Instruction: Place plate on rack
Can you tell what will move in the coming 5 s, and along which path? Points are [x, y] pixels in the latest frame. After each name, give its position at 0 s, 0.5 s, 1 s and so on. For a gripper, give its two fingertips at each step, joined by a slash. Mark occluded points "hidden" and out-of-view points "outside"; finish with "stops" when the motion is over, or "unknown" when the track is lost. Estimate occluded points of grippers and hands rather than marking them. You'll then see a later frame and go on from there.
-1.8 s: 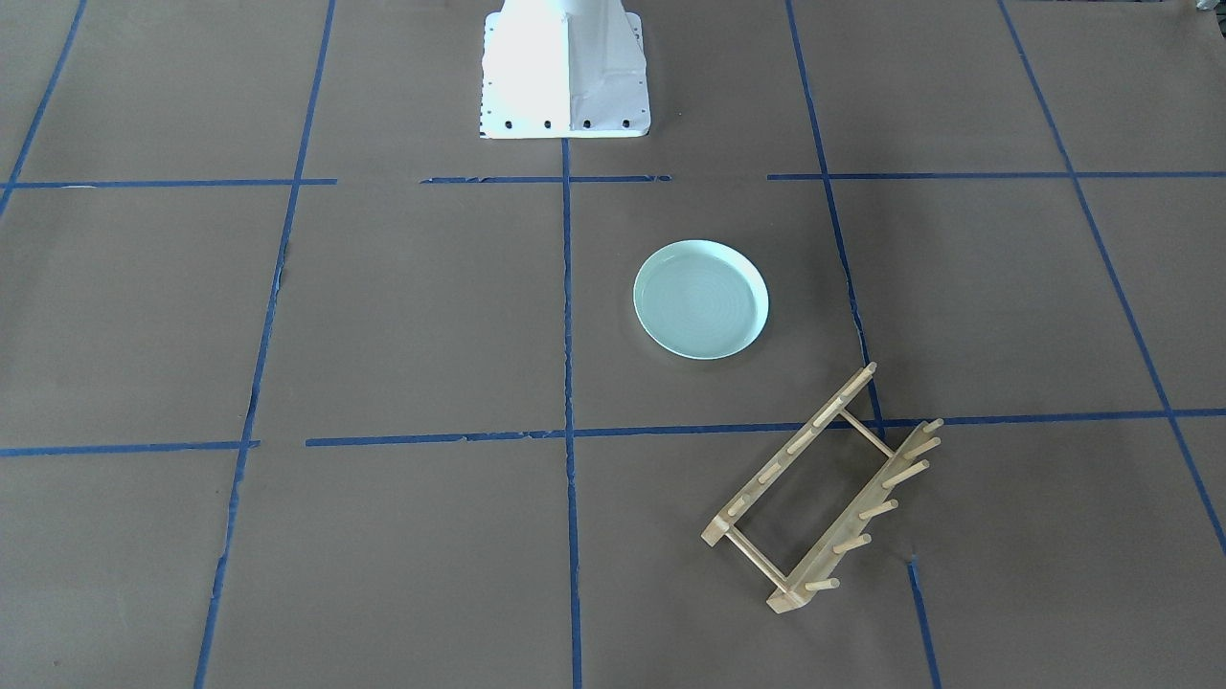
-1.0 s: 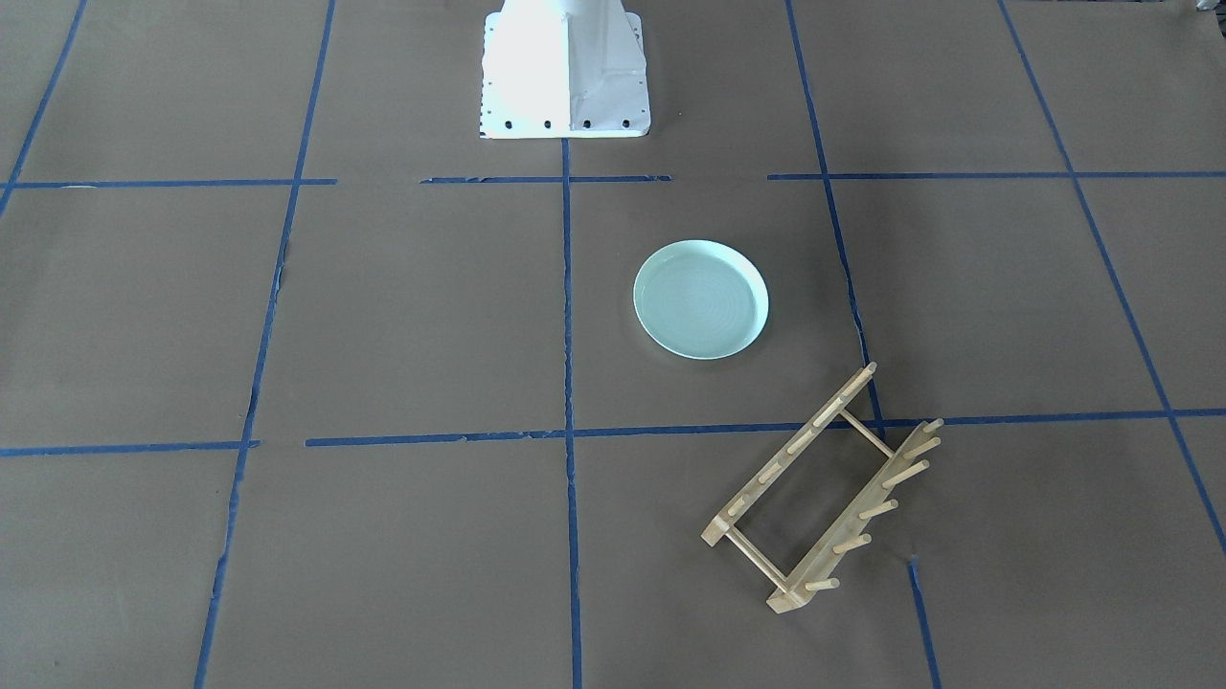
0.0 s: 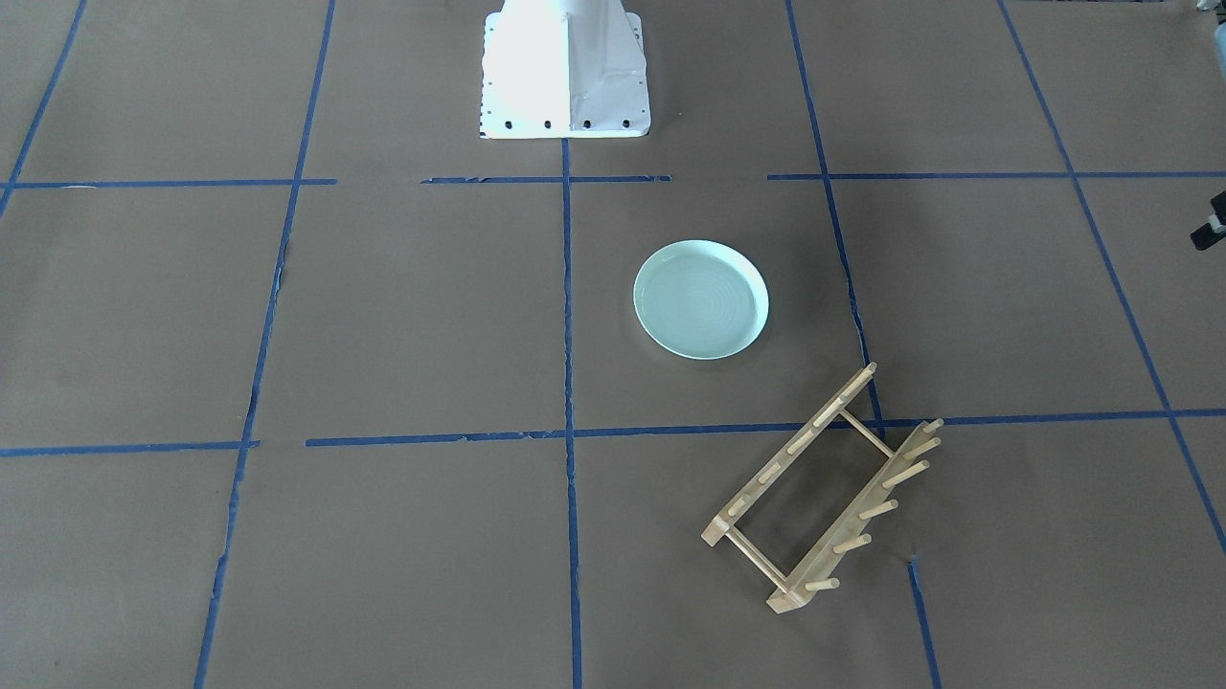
light green plate: [701, 299] [701, 299] [701, 299] [701, 299] [701, 299] [701, 299] [702, 301] [704, 305] [697, 316] [709, 345] [787, 408]
robot's left gripper: outside/[1194, 245] [1017, 276]/[954, 277] [794, 300]/[732, 313] [688, 304]/[626, 321] [671, 309]/[622, 324] [669, 313]/[628, 325] [665, 316]/[635, 325] [649, 320]/[647, 321] [635, 323]/[633, 323] [669, 321]/[668, 321] [797, 355]/[797, 355]

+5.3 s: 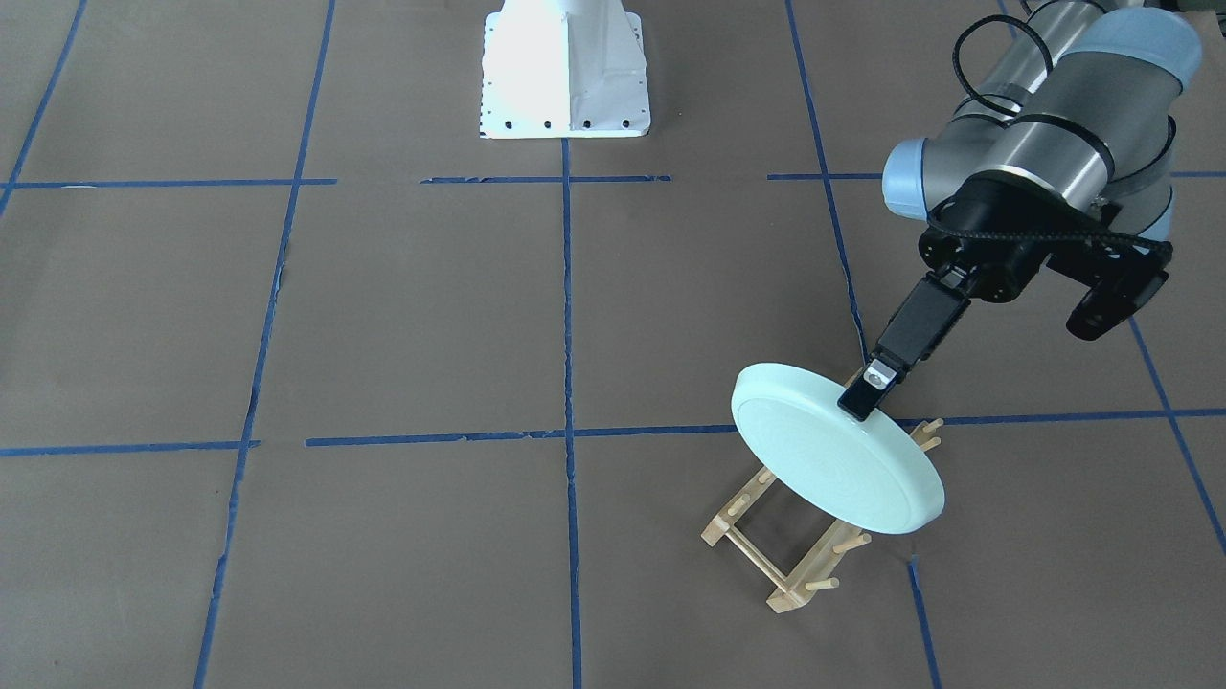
light green plate: [837, 448] [840, 472] [843, 497] [841, 514] [829, 513] [816, 511] [808, 519] stops
robot's left gripper: [847, 412]/[847, 411] [865, 457]/[865, 456] [854, 480]/[854, 480] [824, 484]/[823, 484] [809, 485]/[808, 485] [798, 482]/[797, 482] [820, 487]/[797, 480] [987, 433]/[941, 424] [1170, 393]/[1090, 385] outside outside

